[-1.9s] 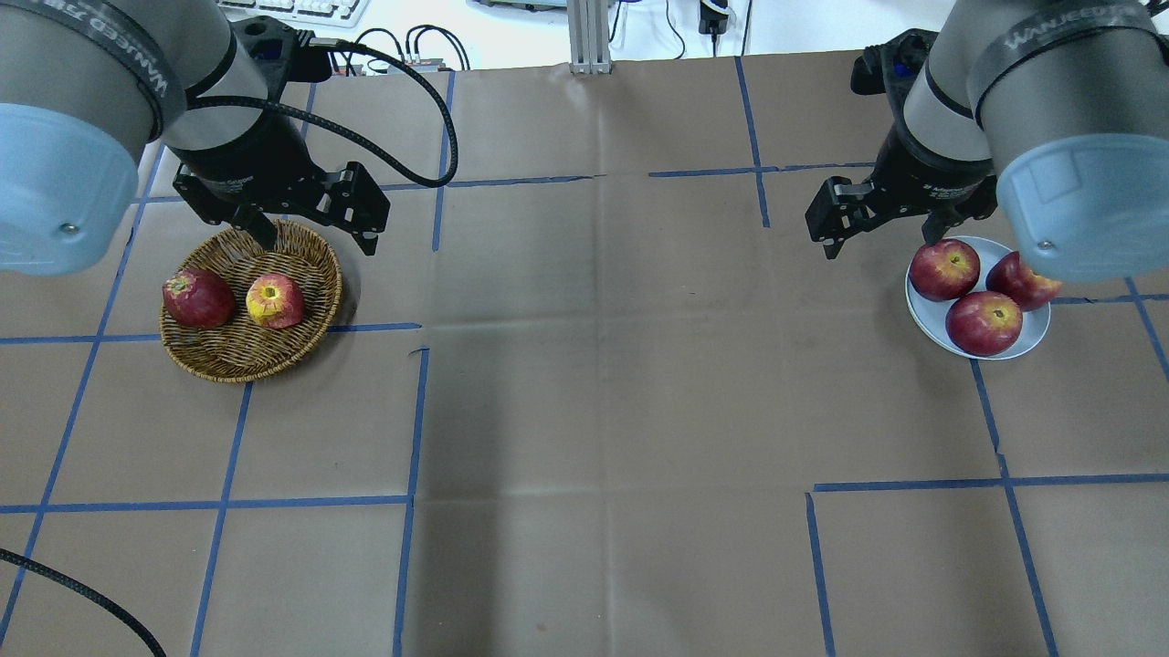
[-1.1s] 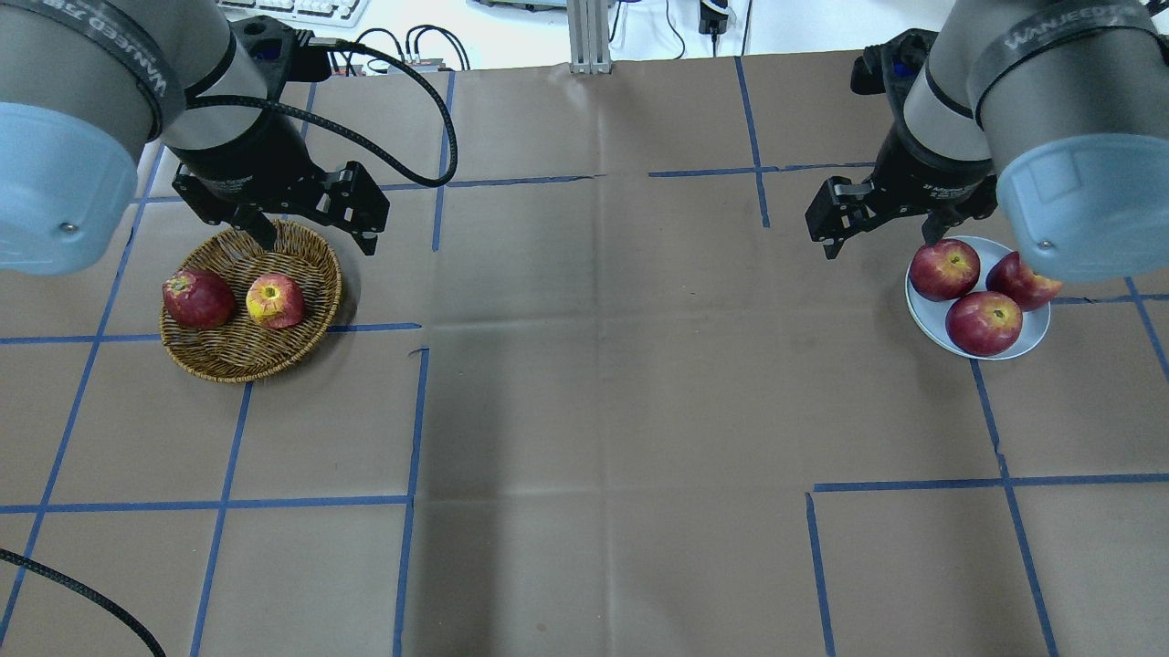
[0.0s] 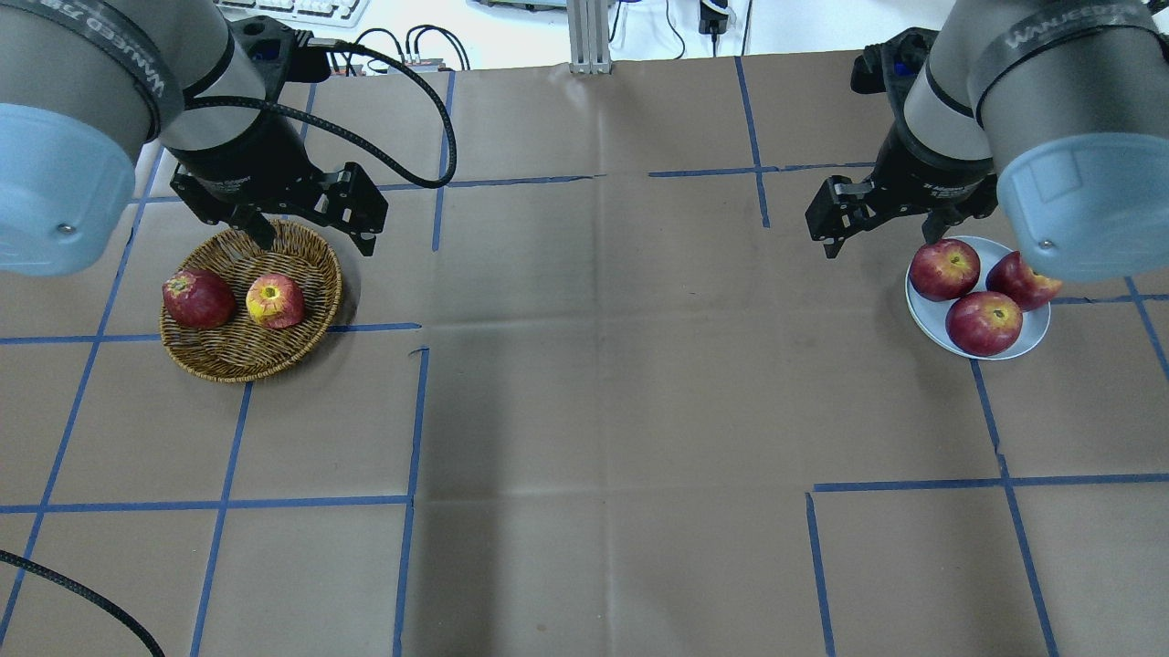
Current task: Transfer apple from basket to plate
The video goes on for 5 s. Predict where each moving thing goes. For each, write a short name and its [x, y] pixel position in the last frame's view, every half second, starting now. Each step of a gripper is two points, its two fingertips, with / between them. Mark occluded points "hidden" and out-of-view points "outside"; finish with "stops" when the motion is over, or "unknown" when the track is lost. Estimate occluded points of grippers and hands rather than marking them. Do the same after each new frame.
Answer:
yellow-red apple: [274, 301] [274, 301] [274, 301] [274, 301] [274, 301] [274, 301] [299, 270] [333, 227] [395, 226] [529, 266] [590, 291]
robot's left gripper: [269, 239]/[362, 243] [215, 244]/[300, 254] [207, 271]/[277, 282] [232, 277]/[293, 287] [244, 285]/[303, 294] [250, 303]/[304, 310] [255, 298]/[295, 303] [279, 239]/[319, 242] [438, 239]/[479, 238] [560, 272]/[598, 272] [569, 292]/[607, 292]

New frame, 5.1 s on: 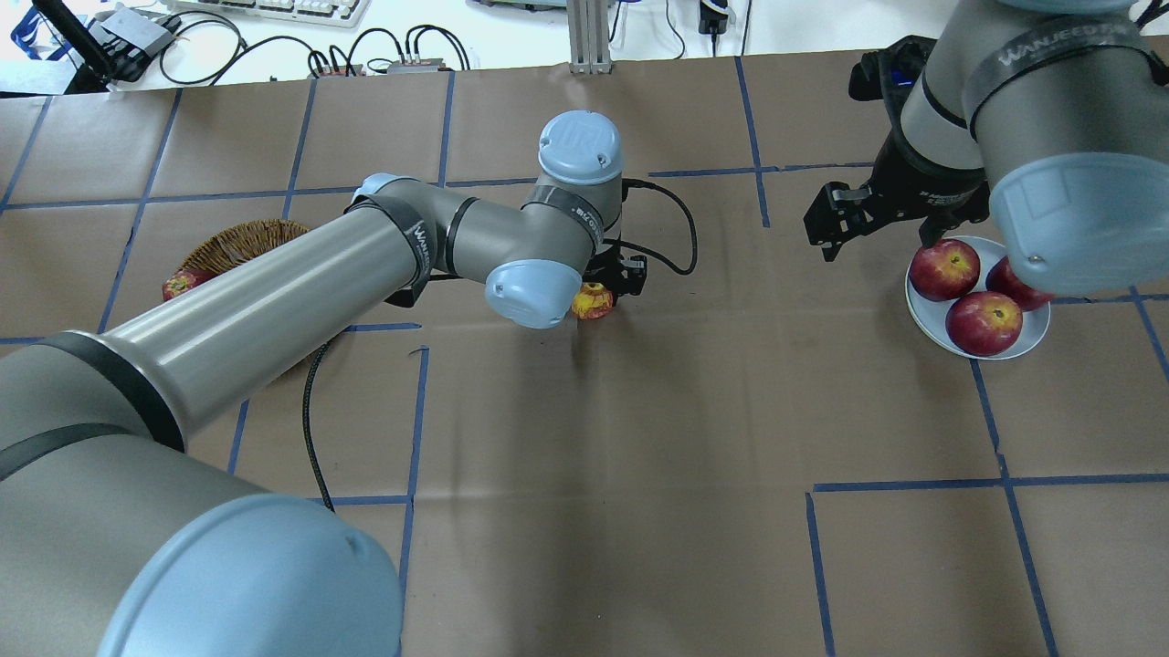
yellow-red apple: [590, 294] [595, 294] [595, 294] [595, 294] [595, 294] [595, 294] [596, 294] [597, 294] [601, 287] [662, 232] [791, 199]
robot's left gripper: [569, 295]/[607, 296] [565, 297]/[612, 297] [538, 264]/[605, 266] [382, 234]/[468, 242] [303, 256]/[401, 264] [305, 262]/[401, 269] stops
robot's right gripper: [830, 251]/[920, 239] [829, 251]/[919, 239] [828, 240]/[918, 229] [803, 222]/[892, 216] [694, 227]/[777, 223] [600, 255]/[673, 255] [570, 279]/[635, 280] [572, 292]/[630, 293] [582, 285]/[621, 285] [647, 229]/[689, 226] [823, 191]/[871, 182]

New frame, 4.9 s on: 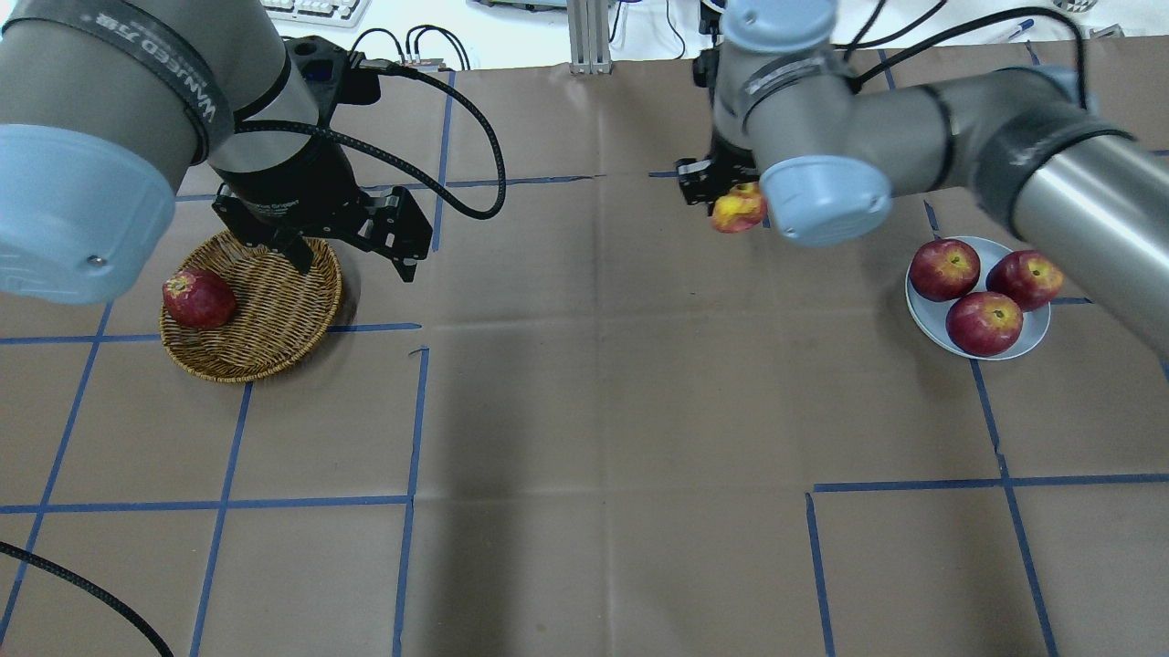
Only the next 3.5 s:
yellow-red apple: [738, 204] [925, 192] [1032, 229] [1025, 251] [1017, 270] [1010, 270] stops
robot's right gripper: [777, 195]/[824, 187] [926, 195]/[976, 185] [994, 232]/[1041, 225] [988, 261]/[1031, 254] [991, 272]/[1034, 266] [987, 268]/[1056, 259] [987, 224]/[1064, 211] [903, 204]/[989, 194]

